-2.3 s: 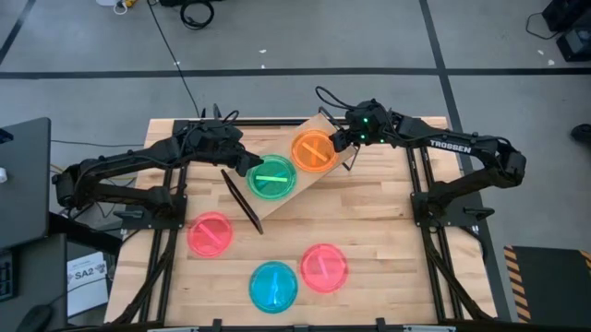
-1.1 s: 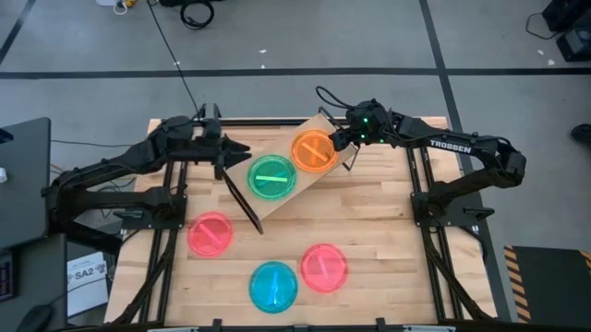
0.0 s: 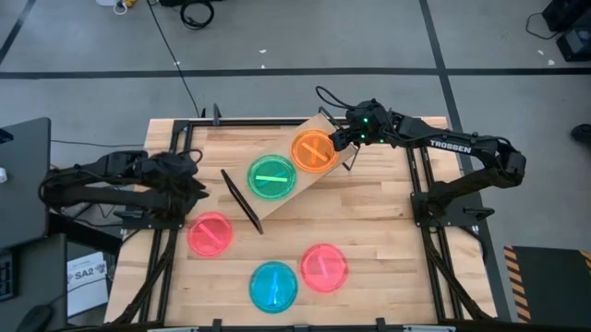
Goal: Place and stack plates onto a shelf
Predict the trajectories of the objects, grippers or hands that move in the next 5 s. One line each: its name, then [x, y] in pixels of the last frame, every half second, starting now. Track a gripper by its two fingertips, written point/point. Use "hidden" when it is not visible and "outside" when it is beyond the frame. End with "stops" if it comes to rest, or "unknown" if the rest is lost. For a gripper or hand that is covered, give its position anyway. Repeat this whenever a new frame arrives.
robot's left gripper: [206, 189]/[209, 196] [203, 191]/[206, 198] [206, 207]/[209, 214] [204, 212]/[208, 218] [203, 209]/[207, 216] [204, 210]/[208, 217] [206, 214]/[210, 221] [206, 214]/[209, 221] [209, 209]/[212, 216] stops

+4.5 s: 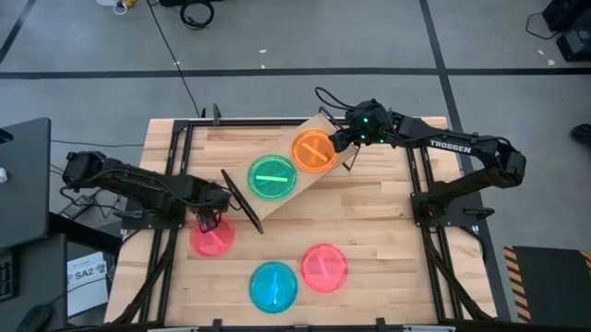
pink translucent plate: [212, 235] [216, 233] [217, 234] [217, 236] [214, 238] [208, 243] [215, 258] [234, 234] [252, 209] [268, 186] [272, 173]
robot's left gripper: [205, 206]/[208, 213] [205, 210]/[207, 216] [205, 211]/[208, 218] [206, 218]/[208, 223] [206, 221]/[206, 221] [200, 224]/[200, 224] [209, 236]/[209, 236] [224, 226]/[224, 226] [245, 198]/[245, 198] [248, 172]/[248, 172] [254, 162]/[254, 162]

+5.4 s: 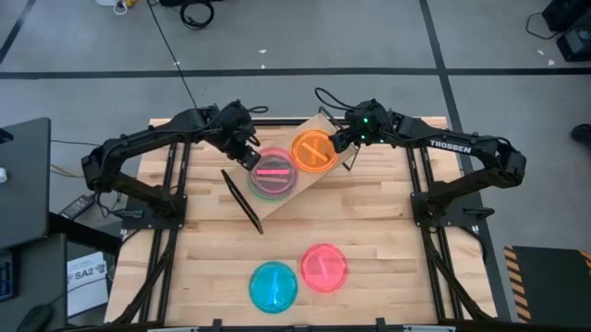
robot's left gripper: [255, 161]/[255, 161] [253, 161]/[255, 162] [251, 159]/[257, 164] [249, 158]/[255, 163] [235, 161]/[239, 169] [227, 198]/[229, 207] [226, 231]/[229, 241] [227, 250]/[231, 261] [228, 260]/[234, 269] [237, 261]/[244, 270] [250, 257]/[255, 267]

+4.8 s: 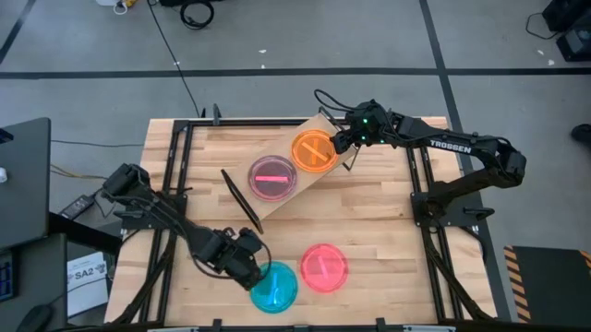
blue translucent plate: [273, 287] [273, 287] [273, 287] [274, 287] [275, 289] [274, 290] [268, 290] [261, 289] [263, 277] [271, 246] [278, 217]
robot's left gripper: [247, 256]/[253, 266] [247, 262]/[252, 272] [253, 266]/[258, 275] [257, 270]/[263, 278] [259, 273]/[265, 281] [259, 273]/[261, 276] [255, 275]/[255, 275] [246, 272]/[246, 272] [247, 257]/[247, 257] [252, 229]/[252, 230] [258, 204]/[258, 204]
robot's right gripper: [330, 139]/[340, 134] [329, 139]/[340, 133] [329, 139]/[340, 133] [329, 141]/[339, 135] [328, 140]/[338, 134] [328, 140]/[338, 134] [328, 140]/[338, 134] [325, 141]/[334, 135] [313, 153]/[318, 145] [308, 174]/[311, 165] [307, 185]/[310, 176]

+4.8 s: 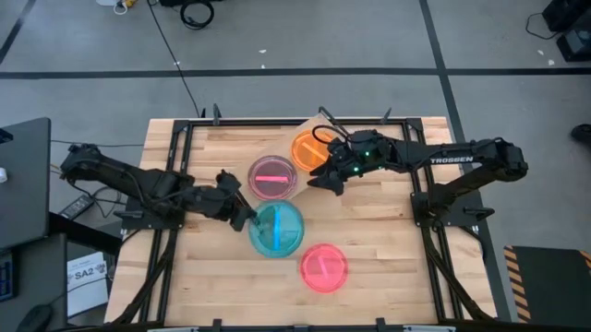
blue translucent plate: [276, 228] [281, 200] [282, 185] [284, 185] [287, 184] [290, 193] [310, 227] [333, 255] stops
robot's left gripper: [256, 214]/[256, 214] [260, 189]/[260, 189] [260, 176]/[260, 176] [264, 175]/[264, 175] [264, 174]/[264, 175] [264, 174]/[265, 175] [263, 175]/[266, 176] [263, 178]/[266, 180] [264, 189]/[266, 191] stops
robot's right gripper: [307, 183]/[310, 174] [306, 182]/[310, 173] [306, 179]/[310, 171] [306, 178]/[310, 171] [307, 176]/[309, 172] [307, 176]/[309, 172] [307, 175]/[308, 173] [318, 204]/[318, 202] [334, 225]/[334, 222] [343, 216]/[347, 208] [349, 226]/[352, 218]

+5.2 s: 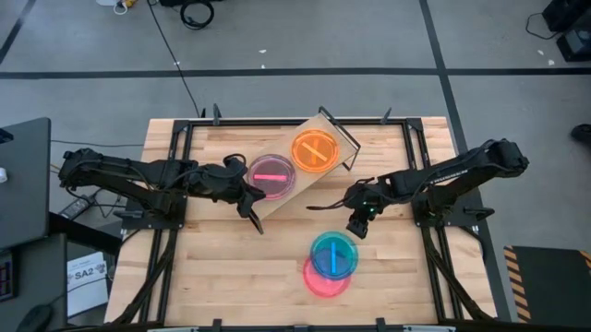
blue translucent plate: [333, 255] [333, 255] [333, 255] [333, 255] [334, 256] [334, 258] [332, 261] [327, 261] [321, 256] [324, 212] [324, 164]
robot's right gripper: [347, 229]/[350, 222] [345, 237]/[347, 230] [345, 237]/[347, 230] [344, 243]/[346, 235] [342, 245]/[343, 239] [341, 241]/[341, 240] [337, 245]/[337, 243] [332, 242]/[332, 241] [326, 236]/[326, 236] [329, 199]/[329, 199] [341, 144]/[341, 144]

